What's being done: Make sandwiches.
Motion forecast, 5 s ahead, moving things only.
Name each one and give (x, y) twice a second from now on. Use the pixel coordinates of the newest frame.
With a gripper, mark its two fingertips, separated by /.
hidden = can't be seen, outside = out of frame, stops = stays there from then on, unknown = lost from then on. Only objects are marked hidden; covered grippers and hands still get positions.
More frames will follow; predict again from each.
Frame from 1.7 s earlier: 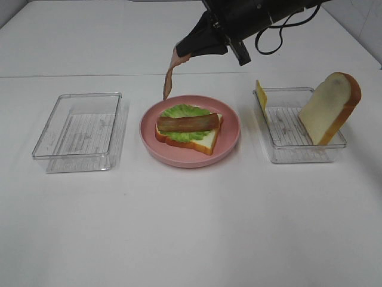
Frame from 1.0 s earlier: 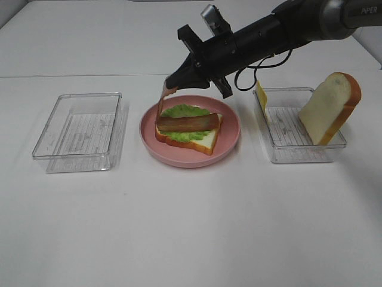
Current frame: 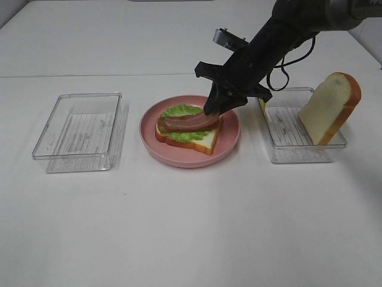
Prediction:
yellow cheese slice: (261, 99) (261, 99) (261, 99) (261, 99) (261, 99) (261, 99) (261, 99) (261, 99) (263, 99) (258, 95) (232, 79)
black robot gripper: (205, 112)/(211, 114) (193, 88)/(221, 96) (218, 71)/(255, 71) (244, 86)/(281, 78) (245, 94)/(280, 85) (247, 96)/(277, 89) (250, 98)/(275, 93) (251, 100)/(274, 95) (255, 101)/(271, 98) (254, 93)/(257, 93) (231, 72)/(234, 73)

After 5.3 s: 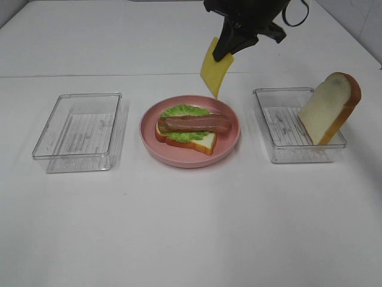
yellow cheese slice: (215, 68) (180, 94) (180, 111) (191, 117) (193, 122) stops
black robot gripper: (215, 58)/(218, 60) (179, 83)/(181, 87) (184, 103)/(187, 107) (178, 97)/(208, 106) (195, 85)/(226, 93) (243, 47)/(281, 42) (310, 9)/(352, 10) (338, 50)/(379, 55) (323, 78)/(359, 85) (326, 86)/(358, 89) (332, 84)/(355, 85)

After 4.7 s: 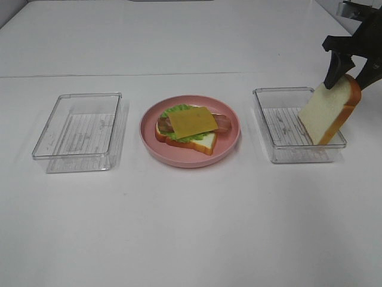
white bread slice: (330, 108) (332, 103) (298, 90) (237, 73) (217, 88) (196, 102) (188, 111) (191, 115) stops
black robot gripper: (327, 88)/(358, 90) (334, 82)/(354, 82) (307, 68)/(321, 71) (253, 50)/(266, 57) (231, 67)/(246, 75) (210, 84)/(226, 92) (205, 91)/(227, 101) (214, 91)/(248, 103) (263, 75)/(307, 75) (344, 102)/(370, 101) outside

